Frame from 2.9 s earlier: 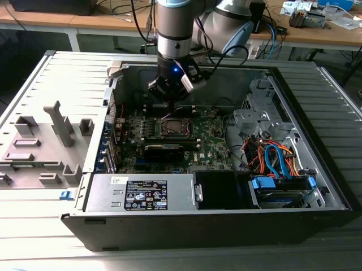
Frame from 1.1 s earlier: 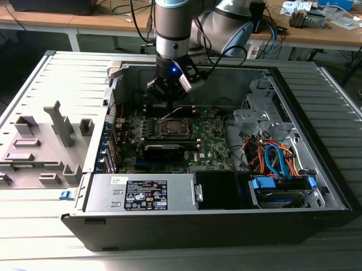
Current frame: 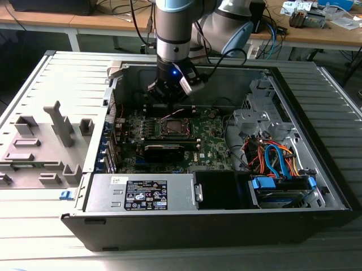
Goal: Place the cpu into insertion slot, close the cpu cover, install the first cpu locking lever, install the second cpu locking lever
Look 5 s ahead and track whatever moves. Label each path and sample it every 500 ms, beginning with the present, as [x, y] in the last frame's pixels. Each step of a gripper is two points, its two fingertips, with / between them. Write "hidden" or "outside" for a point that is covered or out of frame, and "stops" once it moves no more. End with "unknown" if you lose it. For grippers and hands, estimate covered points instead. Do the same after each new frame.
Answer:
gripper: [170, 113]/[170, 113] [170, 113]/[170, 113] [170, 114]/[170, 114] [170, 114]/[170, 114] [171, 114]/[171, 114] [173, 114]/[173, 114] [177, 114]/[176, 114] [179, 115]/[179, 115] [180, 115]/[180, 115] [178, 113]/[178, 113] [173, 113]/[173, 113]

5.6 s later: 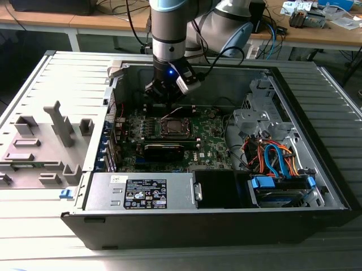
gripper: [168, 112]/[168, 112] [168, 113]/[168, 113] [164, 113]/[164, 113] [164, 114]/[164, 114] [165, 115]/[165, 115] [167, 115]/[167, 115] [171, 116]/[170, 116] [175, 116]/[174, 116] [177, 117]/[177, 117] [179, 117]/[179, 117] [181, 117]/[181, 117]

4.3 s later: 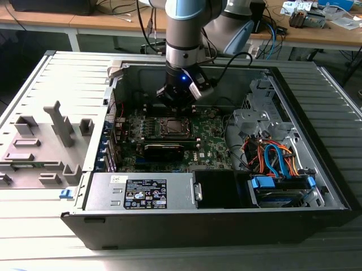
gripper: [179, 117]/[178, 117] [180, 117]/[180, 117] [182, 117]/[182, 117] [183, 118]/[183, 118] [183, 118]/[183, 118] [183, 117]/[183, 117] [183, 116]/[183, 116] [183, 118]/[183, 118] [184, 120]/[183, 120] [184, 122]/[183, 122] [184, 125]/[184, 125]

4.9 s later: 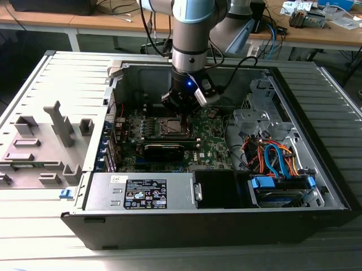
gripper: [184, 124]/[183, 124] [184, 127]/[184, 127] [184, 124]/[184, 124] [184, 121]/[184, 121] [184, 121]/[184, 121] [184, 121]/[184, 121] [185, 124]/[185, 124] [185, 129]/[185, 129] [185, 131]/[185, 131] [186, 134]/[185, 134] [186, 135]/[186, 135]

